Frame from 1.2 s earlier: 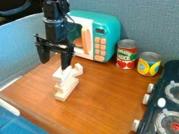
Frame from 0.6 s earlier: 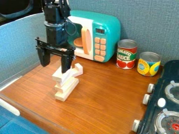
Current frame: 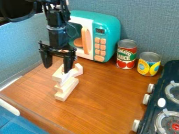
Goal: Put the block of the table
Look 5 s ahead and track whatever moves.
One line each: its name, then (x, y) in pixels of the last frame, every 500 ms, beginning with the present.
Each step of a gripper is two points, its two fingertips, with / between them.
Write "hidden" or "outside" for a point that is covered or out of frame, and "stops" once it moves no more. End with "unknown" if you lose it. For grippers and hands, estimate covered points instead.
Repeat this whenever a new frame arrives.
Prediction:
wooden block with red marking: (62, 73) (62, 73) (62, 73) (64, 73) (65, 73) (70, 72) (79, 72) (86, 82) (89, 87) (93, 93) (94, 95)
black robot gripper: (48, 68)/(66, 73) (51, 71)/(69, 77) (54, 72)/(72, 78) (57, 74)/(71, 79) (58, 74)/(71, 79) (64, 74)/(77, 79) (74, 73)/(86, 80) (81, 83)/(91, 90) (85, 87)/(94, 95) (84, 88)/(95, 97) (82, 84)/(96, 92)

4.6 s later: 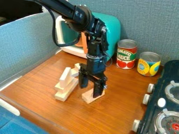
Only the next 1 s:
black robot gripper: (83, 88)/(95, 98) (82, 82)/(96, 91) (81, 77)/(96, 84)

